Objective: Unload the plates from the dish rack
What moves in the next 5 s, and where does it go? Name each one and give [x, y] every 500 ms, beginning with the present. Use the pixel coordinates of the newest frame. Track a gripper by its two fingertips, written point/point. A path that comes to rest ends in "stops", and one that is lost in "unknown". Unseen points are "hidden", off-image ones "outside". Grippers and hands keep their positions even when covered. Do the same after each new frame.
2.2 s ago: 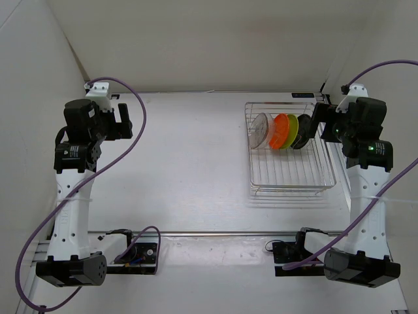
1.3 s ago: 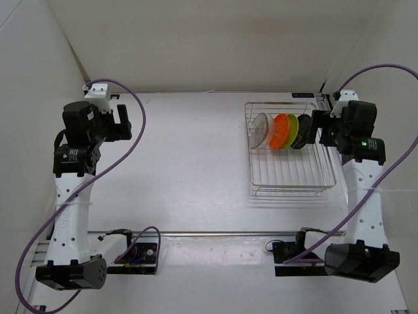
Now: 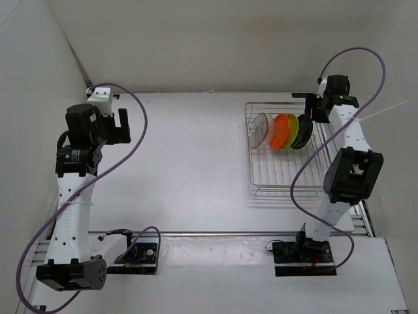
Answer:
black plate: [301, 132] [301, 132] [301, 132] [301, 132] [304, 128] [311, 114] [315, 100] [283, 110] [270, 118] [268, 121] [254, 118]
robot's left gripper: [103, 127]/[128, 128] [101, 128]/[127, 129] [98, 128]/[124, 129] [98, 128]/[124, 129] [98, 128]/[124, 129] [99, 128]/[125, 129] [128, 102]/[150, 106] [217, 112]/[231, 125] [242, 107]/[255, 122] [251, 113]/[253, 115] [251, 114]/[251, 115]
robot's right gripper: [307, 121]/[324, 121] [307, 126]/[316, 126] [308, 129]/[312, 128] [310, 128]/[311, 128] [312, 126]/[313, 126] [325, 114]/[326, 114] [330, 97]/[331, 97] [289, 109]/[290, 108] [280, 118]/[281, 117] [280, 117]/[281, 116] [269, 125]/[288, 116]

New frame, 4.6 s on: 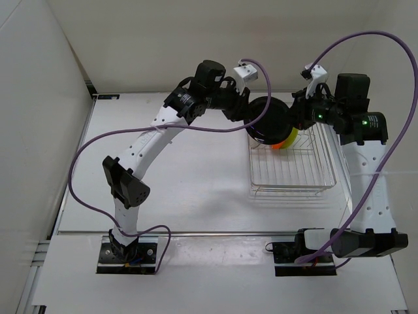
black plate: [268, 120] [250, 117] [214, 117] [209, 132] [211, 139] stops
robot's left gripper: [251, 113]/[253, 116] [247, 115]/[247, 116] [189, 114]/[190, 114] [196, 141]/[197, 141] [199, 139]/[199, 139] [196, 141]/[203, 138] [170, 130]/[184, 128] [128, 95]/[151, 98] [117, 104]/[142, 107] [113, 108]/[138, 110] [108, 109]/[133, 110]
robot's right gripper: [281, 117]/[282, 116] [270, 125]/[289, 116] [277, 121]/[299, 114] [281, 122]/[306, 115] [283, 124]/[307, 118] [284, 123]/[309, 118] [289, 125]/[313, 121] [296, 124]/[316, 121] [297, 126]/[313, 124] [296, 128]/[305, 126] [295, 128]/[298, 127]

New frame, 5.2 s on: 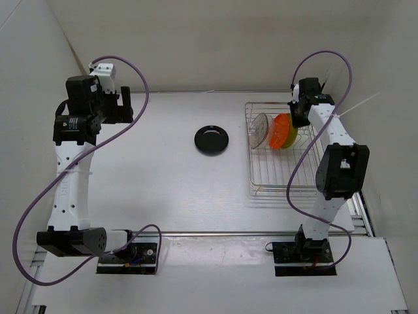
green plate: [288, 131] [293, 124] [301, 116] [287, 119] [267, 125] [257, 129] [255, 129] [244, 128] [203, 113] [207, 129] [207, 135]
robot's left gripper: [106, 110]/[132, 111] [106, 109]/[131, 110] [107, 109]/[132, 110] [137, 101]/[157, 104] [214, 94]/[226, 104] [236, 115]/[248, 124] [245, 115]/[245, 115] [231, 118]/[232, 118] [191, 107]/[192, 107] [194, 122]/[195, 122] [195, 129]/[196, 129]
robot's right gripper: [297, 127]/[298, 126] [299, 125]/[299, 125] [314, 109]/[314, 109] [331, 94]/[331, 94] [281, 121]/[281, 121] [273, 122]/[273, 122] [273, 121]/[273, 121] [268, 121]/[288, 116] [276, 119]/[299, 115] stops

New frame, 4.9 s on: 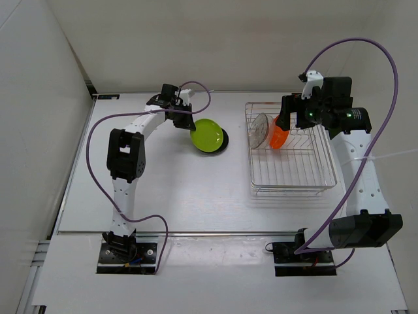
orange plate: [279, 131] [279, 131] [279, 131] [279, 131] [279, 131] [279, 131] [279, 131] [279, 131] [282, 130] [291, 118] [283, 116]
robot's left gripper: [195, 129]/[195, 129] [196, 129]/[197, 129] [196, 130]/[201, 130] [189, 128]/[205, 130] [161, 96]/[181, 100] [141, 109]/[163, 114] [139, 111]/[162, 116] [134, 110]/[157, 114] [134, 110]/[156, 114] [134, 110]/[157, 114] [187, 105]/[204, 115]
robot's right gripper: [277, 122]/[299, 118] [277, 122]/[299, 118] [275, 123]/[296, 118] [278, 123]/[301, 119] [282, 128]/[302, 126] [283, 126]/[299, 124] [287, 126]/[293, 125] [288, 126]/[289, 126] [292, 125]/[293, 125] [312, 110]/[313, 110] [299, 111]/[299, 111]

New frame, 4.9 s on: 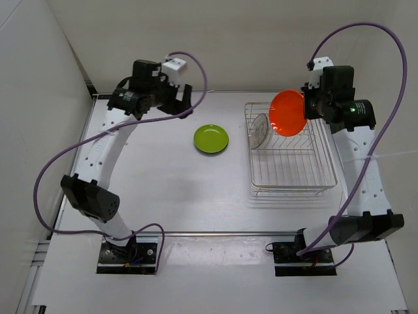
orange plate: [288, 113] [262, 129] [260, 131] [260, 132] [240, 131] [204, 117] [206, 124] [209, 127] [209, 131] [211, 136] [211, 137]
robot's left gripper: [175, 103]/[193, 111] [231, 126]/[243, 141] [239, 125]/[243, 130] [243, 126]/[243, 126] [225, 130]/[226, 130] [186, 116]/[187, 116] [192, 127]/[193, 127] [196, 129]/[197, 129] [195, 129]/[197, 129] [188, 130]/[200, 132] [175, 114]/[193, 117]
robot's right gripper: [305, 109]/[305, 109] [277, 123]/[277, 123] [276, 124]/[277, 124] [277, 127]/[279, 126] [271, 131]/[293, 123] [274, 129]/[297, 121] [275, 129]/[298, 121] [276, 130]/[299, 122] [277, 130]/[300, 122] [276, 130]/[300, 122] [281, 131]/[305, 125]

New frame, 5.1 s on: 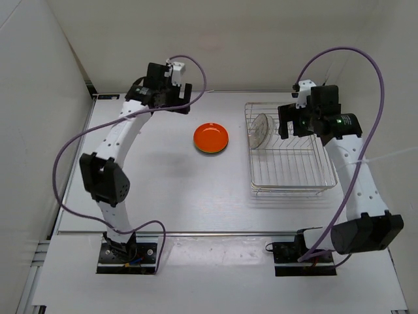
clear transparent plate: [265, 131] [265, 131] [265, 131] [265, 131] [265, 131] [265, 131] [267, 130] [272, 128] [281, 121] [280, 118] [262, 120]
robot's left gripper: [169, 105]/[189, 109] [143, 106]/[166, 110] [137, 115]/[160, 119] [136, 114]/[159, 118] [136, 114]/[159, 118] [137, 114]/[159, 117] [137, 114]/[159, 117] [136, 113]/[159, 116] [137, 113]/[160, 116] [148, 101]/[170, 106] [195, 100]/[212, 110]
robot's right gripper: [280, 131]/[304, 126] [274, 128]/[291, 125] [272, 122]/[284, 120] [270, 124]/[278, 123] [272, 125]/[276, 125] [275, 123]/[276, 123] [277, 120]/[277, 120] [284, 114]/[284, 114] [296, 105]/[296, 105] [303, 102]/[303, 102] [273, 109]/[273, 109]

